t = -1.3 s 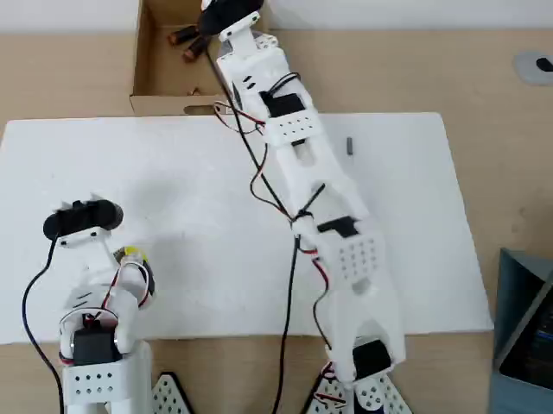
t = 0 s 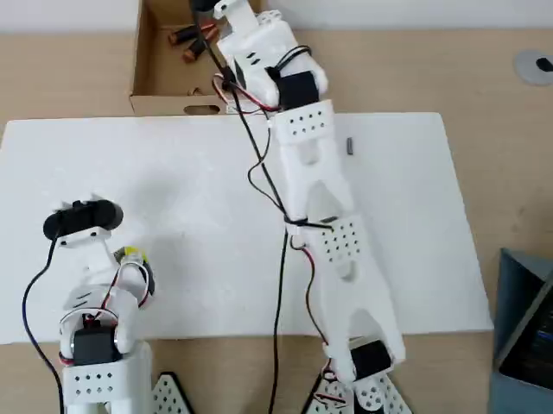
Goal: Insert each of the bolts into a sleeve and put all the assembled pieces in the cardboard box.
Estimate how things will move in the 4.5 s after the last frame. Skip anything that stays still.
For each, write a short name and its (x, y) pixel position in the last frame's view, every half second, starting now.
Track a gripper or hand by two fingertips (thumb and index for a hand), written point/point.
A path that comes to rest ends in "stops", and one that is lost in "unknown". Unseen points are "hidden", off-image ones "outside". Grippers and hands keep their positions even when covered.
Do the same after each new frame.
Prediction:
right gripper: (228, 50)/(249, 43) (245, 50)/(265, 43) (292, 57)/(313, 51) (379, 99)/(401, 95) (374, 161)/(393, 159) (366, 211)/(381, 210) (356, 233)/(368, 231) stops
human hand: outside outside outside outside outside outside outside outside (550, 380)/(551, 393) (541, 352)/(551, 360)

